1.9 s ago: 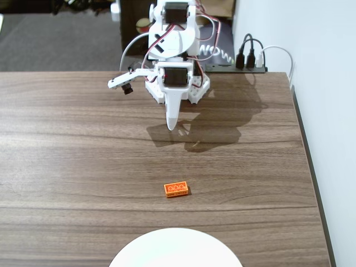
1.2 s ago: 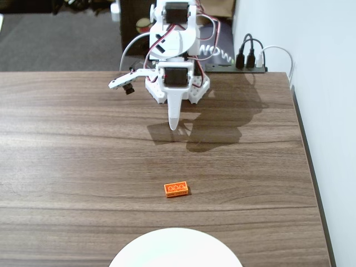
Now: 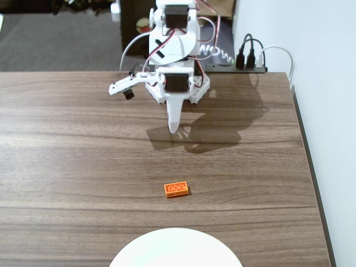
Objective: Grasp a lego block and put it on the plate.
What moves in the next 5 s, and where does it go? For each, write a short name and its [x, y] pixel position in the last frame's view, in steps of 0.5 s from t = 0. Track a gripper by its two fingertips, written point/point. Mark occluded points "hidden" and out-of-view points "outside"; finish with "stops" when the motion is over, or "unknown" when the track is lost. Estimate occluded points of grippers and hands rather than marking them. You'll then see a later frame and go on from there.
orange lego block: [176, 189] [176, 189] [176, 189] [176, 189] [176, 189] [176, 189] [177, 189] [172, 191] [165, 193] [162, 195] [162, 195]
gripper: [173, 133]/[173, 133] [165, 139]/[165, 139] [155, 145]/[155, 145] [155, 151]/[165, 156] [159, 158]/[177, 164] [165, 170]/[185, 175] [168, 184]/[188, 188] [170, 188]/[174, 189] [170, 188]/[170, 188] [170, 187]/[188, 193] [163, 180]/[179, 189]

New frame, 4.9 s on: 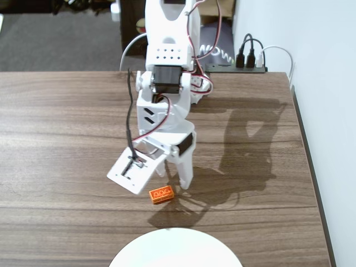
orange lego block: [162, 195] [162, 195] [162, 195] [162, 194] [159, 191] [157, 190] [158, 185] [158, 179] [164, 195] [173, 216] [180, 237]
gripper: [164, 180]/[180, 189] [155, 178]/[167, 190] [158, 187]/[169, 200] [160, 190]/[169, 203] [159, 189]/[164, 196] [159, 190]/[163, 195] [158, 190]/[164, 193] [155, 181]/[163, 183] [156, 178]/[165, 180] [166, 215]/[175, 216] [176, 244]/[186, 244]

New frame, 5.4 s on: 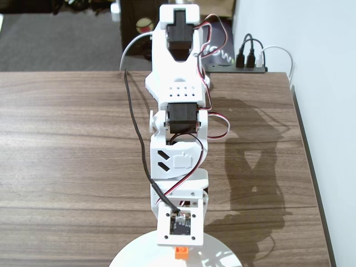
orange lego block: [182, 249] [182, 249] [183, 254] [184, 259] [185, 264] stops
gripper: [178, 252]/[187, 252] [179, 252]/[188, 252] [181, 248]/[201, 248] [175, 208]/[178, 209] [181, 169]/[181, 169] [192, 141]/[192, 141] [187, 135]/[187, 135] [182, 133]/[182, 133] [174, 130]/[174, 130] stops

